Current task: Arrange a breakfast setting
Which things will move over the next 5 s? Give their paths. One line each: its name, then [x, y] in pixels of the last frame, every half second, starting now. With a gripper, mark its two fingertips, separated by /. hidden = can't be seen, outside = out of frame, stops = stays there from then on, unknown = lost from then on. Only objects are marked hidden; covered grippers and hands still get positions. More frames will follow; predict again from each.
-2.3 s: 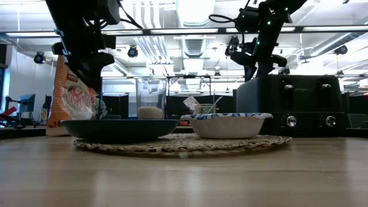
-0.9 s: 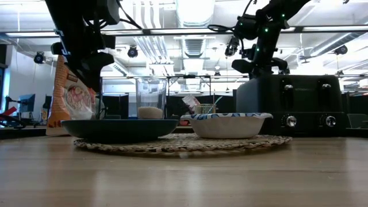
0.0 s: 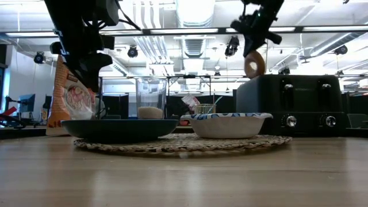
brown bagel: [254, 65] [228, 50] [190, 48] [160, 64] [142, 88] hidden hidden hidden hidden hidden hidden
robot's left gripper: [89, 87]/[95, 91] [87, 87]/[93, 90] [86, 86]/[91, 90] [81, 85]/[86, 90] [80, 85]/[85, 90] [79, 85]/[84, 90] stops
robot's right gripper: [243, 56]/[243, 56] [216, 37]/[216, 37] [179, 23]/[179, 23] [145, 36]/[145, 36] [127, 62]/[127, 62] [125, 87]/[125, 85] [165, 49]/[169, 53] [263, 36]/[268, 44] outside outside outside

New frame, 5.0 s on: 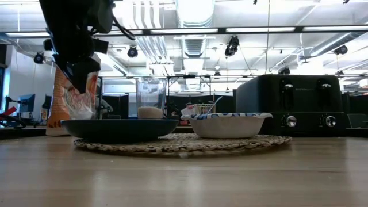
red apple: hidden hidden hidden hidden hidden hidden hidden hidden hidden [206, 60] [200, 76]
robot's right gripper: outside outside outside outside outside outside outside outside [284, 12]/[286, 24] [217, 47]/[224, 50] [191, 82]/[199, 84]

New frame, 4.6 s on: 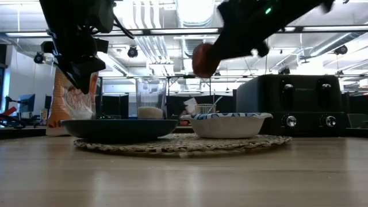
red apple: [206, 60] [199, 81] [192, 101] [188, 107] [184, 120] [183, 124] stops
robot's left gripper: [79, 89]/[86, 93] [80, 88]/[86, 92] [80, 89]/[86, 93] [80, 89]/[86, 93] [80, 89]/[86, 93] [80, 89]/[86, 93] [81, 89]/[88, 93] [85, 87]/[91, 90] stops
robot's right gripper: [210, 55]/[217, 58] [190, 87]/[197, 89] [192, 102]/[199, 102] [189, 105]/[196, 106] [185, 104]/[194, 105] [192, 89]/[200, 88] [209, 78]/[210, 74] [218, 87]/[215, 83] [220, 98]/[215, 92] [218, 101]/[215, 96] [218, 101]/[216, 98]

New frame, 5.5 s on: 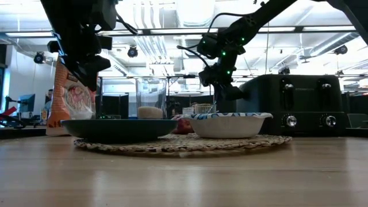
robot's right gripper: [217, 100]/[217, 100] [215, 94]/[215, 93] [217, 96]/[214, 92] [219, 104]/[215, 100] [217, 107]/[214, 103] [212, 98]/[212, 98] [207, 91]/[207, 91] [204, 97]/[204, 97] [206, 100]/[206, 100] [206, 105]/[206, 105] [203, 105]/[203, 105]

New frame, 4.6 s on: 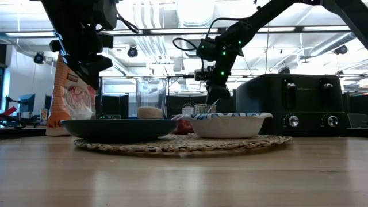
robot's right gripper: [206, 107]/[206, 107] [201, 102]/[201, 102] [210, 87]/[210, 87] [219, 89]/[218, 88] [223, 97]/[221, 95] [225, 96]/[221, 93] [224, 100]/[219, 98] [224, 103]/[220, 101] [223, 100]/[219, 98] [222, 106]/[218, 104] [219, 114]/[215, 112]

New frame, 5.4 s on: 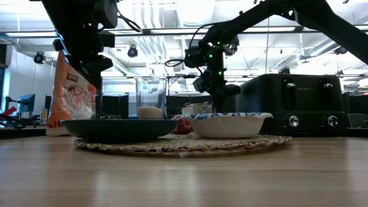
metal spoon: [206, 111] [206, 110] [206, 109] [206, 110] [206, 110] [206, 110] [206, 105] [206, 90] [203, 65] [205, 49] [210, 39]
robot's left gripper: [93, 83]/[99, 87] [93, 83]/[99, 87] [93, 83]/[99, 87] [93, 83]/[99, 87] [93, 83]/[99, 87] [94, 83]/[99, 87] [94, 83]/[99, 87] [96, 83]/[102, 86] [113, 70]/[121, 72] [168, 33]/[175, 25] [188, 16]/[192, 3]
robot's right gripper: [218, 108]/[217, 107] [218, 107]/[218, 107] [219, 99]/[219, 99] [220, 101]/[218, 100] [217, 101]/[215, 100] [216, 101]/[215, 100] [215, 100]/[215, 100] [218, 81]/[218, 81] [218, 55]/[217, 55] [220, 35]/[220, 35] [228, 25]/[228, 25]

